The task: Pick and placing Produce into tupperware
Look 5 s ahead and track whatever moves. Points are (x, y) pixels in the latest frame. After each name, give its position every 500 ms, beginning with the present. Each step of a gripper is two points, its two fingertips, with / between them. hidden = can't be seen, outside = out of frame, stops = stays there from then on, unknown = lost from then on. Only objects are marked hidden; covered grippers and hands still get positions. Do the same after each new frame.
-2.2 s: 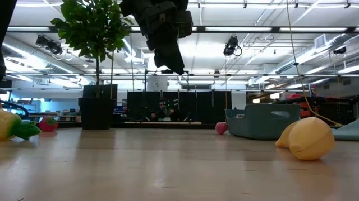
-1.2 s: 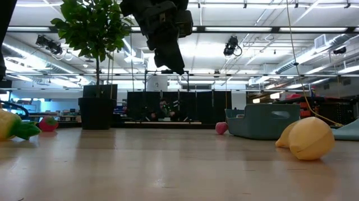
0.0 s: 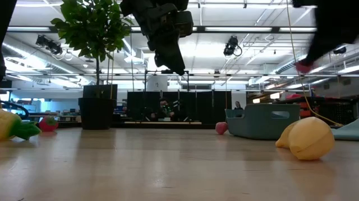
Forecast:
small red toy fruit: (305, 66) (254, 89) hidden hidden hidden hidden hidden hidden hidden hidden hidden
robot's left gripper: (183, 74)/(184, 70) (183, 75)/(184, 71) (180, 77)/(181, 73) (175, 79)/(176, 75) (140, 88)/(141, 87) (93, 83)/(91, 82) (71, 74)/(68, 77) (33, 87)/(28, 93) (46, 101)/(44, 107) (44, 94)/(48, 96) (40, 105)/(44, 107)
robot's right gripper: (302, 64)/(302, 65) (255, 88)/(255, 87) (250, 106)/(251, 106) (250, 109)/(254, 107) (247, 93)/(249, 90) (245, 69)/(249, 69) (247, 70)/(250, 70) (248, 70)/(251, 70) (246, 69)/(250, 68) stops

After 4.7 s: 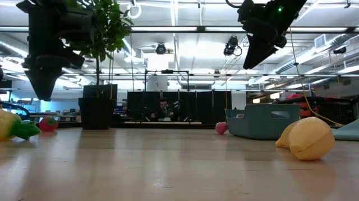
red toy strawberry: (48, 124) (48, 124) (48, 124) (49, 124) (60, 124) (71, 124) stops
robot's left gripper: (43, 100)/(47, 101) (45, 105)/(52, 107) (40, 106)/(52, 108) (38, 120)/(52, 122) (57, 122)/(69, 122) (68, 121)/(78, 120) (68, 121)/(78, 120) (57, 120)/(66, 122) (69, 116)/(75, 118) (68, 115)/(77, 119) (70, 118)/(81, 119)

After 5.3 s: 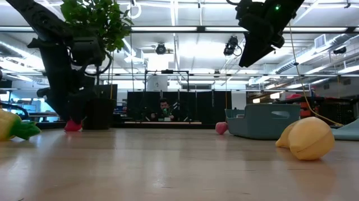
red toy strawberry: (73, 124) (73, 124) (81, 124) (110, 110) (158, 73) (207, 59) (243, 69) hidden hidden hidden hidden
robot's left gripper: (69, 122)/(79, 124) (73, 127)/(83, 130) (74, 128)/(83, 130) (116, 117)/(124, 112) (156, 75)/(162, 65) (214, 57)/(223, 45) (246, 88)/(259, 79) (252, 91)/(261, 85) (217, 97)/(223, 97) (207, 118)/(212, 122) (215, 117)/(221, 119)
robot's right gripper: (241, 66)/(245, 66) (240, 66)/(245, 66) (240, 66)/(245, 66) (240, 66)/(244, 66) (240, 61)/(245, 61) (258, 23)/(263, 28) (270, 34)/(275, 37) (267, 40)/(271, 42) (267, 41)/(271, 44) stops

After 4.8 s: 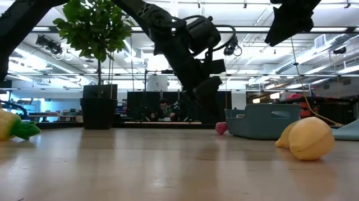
robot's left gripper: (213, 116)/(219, 118) (217, 125)/(222, 128) (220, 121)/(227, 123) (222, 132)/(228, 133) (231, 113)/(234, 114) (251, 80)/(255, 79) (253, 90)/(263, 90) (256, 88)/(266, 83) (240, 99)/(252, 91) (145, 74)/(144, 77) (121, 52)/(121, 53)
robot's right gripper: (266, 44)/(270, 46) (265, 43)/(270, 46) (265, 43)/(270, 46) (265, 43)/(269, 46) (265, 43)/(269, 46) (265, 43)/(269, 46) (265, 43)/(269, 46) (265, 43)/(270, 46) (265, 43)/(270, 46) outside outside/(306, 3)

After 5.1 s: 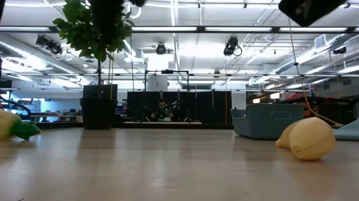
yellow toy banana: (307, 138) (307, 138) (307, 138) (307, 138) (307, 138) (299, 138) (289, 137) (279, 137) (246, 105) (240, 56) (253, 102)
robot's left gripper: (109, 46)/(111, 46) (66, 49)/(69, 49) (56, 58)/(58, 59) stops
robot's right gripper: (335, 0)/(309, 19) (337, 66)/(305, 68) (307, 69)/(270, 69) (333, 114)/(279, 102) (338, 152)/(280, 134) (325, 142)/(269, 123) (328, 149)/(270, 130) (301, 146)/(265, 134) (260, 112)/(242, 104) (241, 59)/(236, 57) (250, 109)/(248, 106)

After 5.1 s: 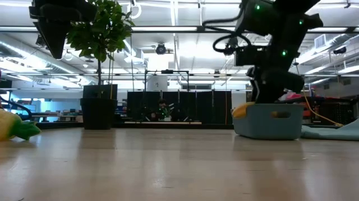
yellow toy banana: (255, 111) (256, 113) (257, 115) (258, 117) (259, 119) stops
yellow toy pineapple: (10, 126) (10, 126) (10, 126) (10, 126) (10, 126) (10, 126) (10, 126) (7, 125) (23, 125) (40, 125) (58, 125)
robot's left gripper: (58, 58)/(59, 59) (58, 58)/(59, 59) (55, 59)/(58, 59) (61, 59)/(64, 56) (43, 69)/(41, 65) (3, 85)/outside outside outside outside (14, 133)/(6, 139) (29, 134)/(24, 139)
robot's right gripper: (253, 114)/(251, 111) (255, 117)/(252, 112) (254, 115)/(251, 109) (235, 74)/(234, 73) (246, 70)/(244, 72) (263, 83)/(260, 83) (264, 84)/(261, 84) (262, 84)/(259, 84) stops

